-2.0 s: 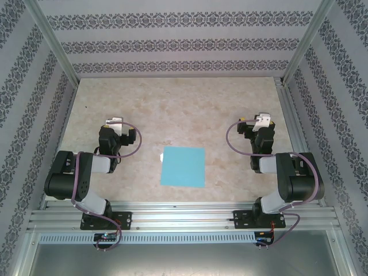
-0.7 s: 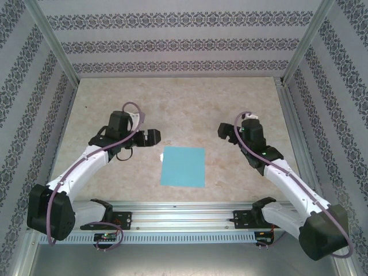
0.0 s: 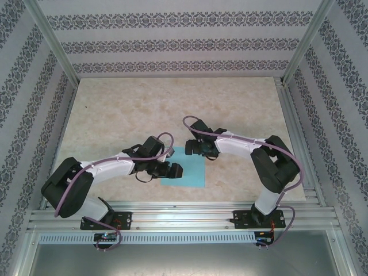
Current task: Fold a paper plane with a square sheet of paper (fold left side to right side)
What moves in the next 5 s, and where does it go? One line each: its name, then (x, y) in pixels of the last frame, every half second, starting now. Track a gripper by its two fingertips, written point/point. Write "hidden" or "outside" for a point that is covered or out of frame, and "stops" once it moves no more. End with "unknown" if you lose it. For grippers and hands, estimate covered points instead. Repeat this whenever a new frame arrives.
light blue square paper: (183, 167) (184, 165) (182, 164) (183, 163) (192, 158) (202, 143) (202, 130) (196, 125) (196, 123) (189, 140) (177, 147)
robot's left gripper: (169, 177)/(182, 176) (169, 179)/(183, 178) (171, 178)/(184, 178) (168, 173)/(182, 174) (147, 146)/(160, 142) (145, 141)/(153, 135) (159, 132)/(161, 132) (176, 134)/(177, 136) (177, 132)/(177, 132) (170, 144)/(170, 144) (165, 151)/(165, 151)
robot's right gripper: (190, 151)/(208, 152) (188, 153)/(205, 155) (180, 159)/(191, 161) (185, 160)/(190, 161) (193, 154)/(197, 155) (206, 138)/(208, 139) (208, 120)/(208, 121) (200, 121)/(200, 122) (204, 122)/(206, 123) (228, 130)/(242, 137) (218, 134)/(226, 144)

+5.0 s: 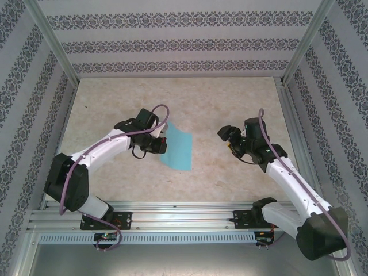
robot's left gripper: (165, 151)/(165, 151) (165, 152)/(165, 152) (164, 153)/(164, 153) (164, 152)/(164, 152) (163, 149)/(173, 154) (149, 149)/(160, 148) (154, 154)/(165, 151) (162, 151)/(174, 149) (167, 153)/(178, 151) (166, 147)/(178, 145) (166, 146)/(176, 144)
robot's right gripper: (219, 134)/(226, 144) (188, 120)/(194, 129) (174, 122)/(179, 129) (174, 128)/(177, 131) (171, 130)/(171, 130) (170, 133)/(170, 133) (175, 130)/(175, 131) (181, 131)/(182, 131) (183, 131)/(183, 131) stops

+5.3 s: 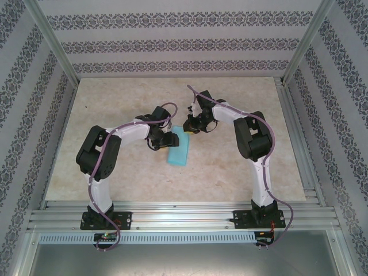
robot's right gripper: (184, 132)/(184, 132) (183, 132)/(186, 133) (188, 128)/(194, 130) (196, 134)/(202, 136) (196, 134)/(202, 136) (196, 134)/(201, 136) (189, 139)/(193, 140) (188, 139)/(190, 140) (188, 139)/(190, 140) (189, 139)/(191, 141) (194, 137)/(197, 138)

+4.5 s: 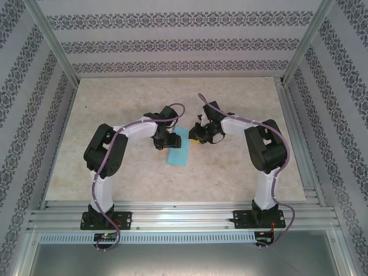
robot's left gripper: (166, 149)/(177, 148) (167, 149)/(178, 148) (166, 149)/(178, 148) (166, 149)/(178, 148) (166, 149)/(178, 148) (168, 148)/(180, 147) (178, 139)/(183, 138) (176, 143)/(180, 141) (174, 145)/(177, 145) stops
robot's right gripper: (189, 139)/(191, 141) (194, 136)/(197, 138) (193, 137)/(196, 138) (187, 140)/(188, 141) (185, 145)/(185, 145) (185, 145)/(185, 145) (185, 145)/(185, 145) (185, 145)/(185, 145) (185, 145)/(185, 145) (184, 145)/(185, 145) (177, 133)/(177, 133)

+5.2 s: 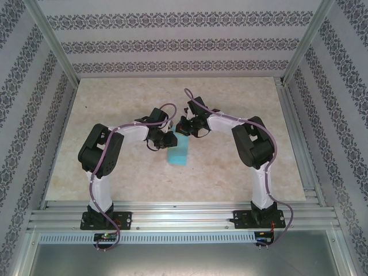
robot's left gripper: (173, 147)/(176, 146) (173, 147)/(176, 146) (172, 149)/(176, 148) (170, 154)/(175, 153) (170, 159)/(175, 159) (170, 164)/(175, 164) (170, 167)/(174, 167) (165, 175)/(170, 175) (170, 156)/(174, 155) (170, 160)/(173, 159) (170, 161)/(173, 160)
robot's right gripper: (176, 132)/(176, 132) (177, 134)/(177, 134) (176, 135)/(176, 135) (176, 135)/(176, 135) (176, 136)/(176, 136) (176, 136)/(176, 136) (176, 136)/(177, 136) (177, 135)/(177, 135) (177, 135)/(177, 135) (177, 135)/(177, 135) (181, 126)/(183, 127)

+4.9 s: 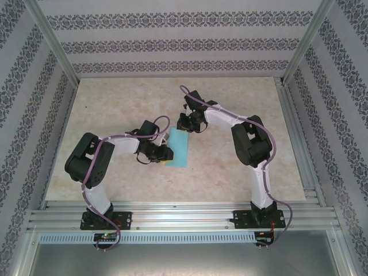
robot's left gripper: (170, 161)/(173, 160) (170, 161)/(173, 160) (170, 161)/(173, 160) (172, 154)/(175, 153) (175, 151)/(177, 150) (176, 144)/(178, 144) (173, 137)/(176, 137) (173, 135)/(176, 135) (175, 133)/(178, 132) (177, 131)/(180, 129) (179, 125)/(182, 123)
robot's right gripper: (179, 129)/(181, 130) (183, 156)/(184, 156) (179, 161)/(179, 161) stops

